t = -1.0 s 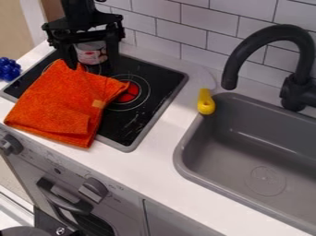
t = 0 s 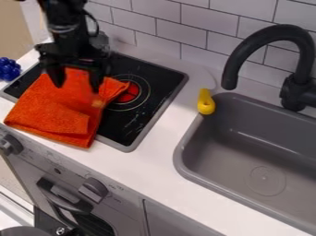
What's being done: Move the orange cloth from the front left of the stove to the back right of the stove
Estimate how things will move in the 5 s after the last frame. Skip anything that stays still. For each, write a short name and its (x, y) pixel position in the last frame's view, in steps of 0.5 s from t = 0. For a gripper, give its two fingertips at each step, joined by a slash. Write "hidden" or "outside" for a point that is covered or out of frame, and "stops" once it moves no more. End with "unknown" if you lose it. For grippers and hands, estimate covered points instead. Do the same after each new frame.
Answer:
orange cloth: (62, 103) (62, 103) (62, 103) (67, 104) (90, 107) (109, 107) (124, 105) (133, 95) (139, 84) (142, 79) (141, 78)
black robot gripper: (59, 87)/(96, 92) (58, 96)/(81, 101) (66, 105)/(71, 106) (72, 106)/(77, 107) (97, 108)/(101, 109) (116, 108)/(120, 109) (131, 106)/(136, 107) (140, 96)/(144, 97) (146, 84)/(151, 85) (147, 77)/(152, 78) (144, 75)/(149, 75)

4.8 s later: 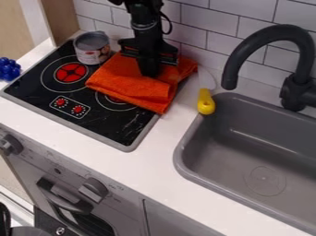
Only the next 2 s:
black robot gripper: (148, 76)/(153, 77) (139, 72)/(144, 73) (126, 64)/(137, 65) (106, 55)/(136, 55) (86, 63)/(120, 67)

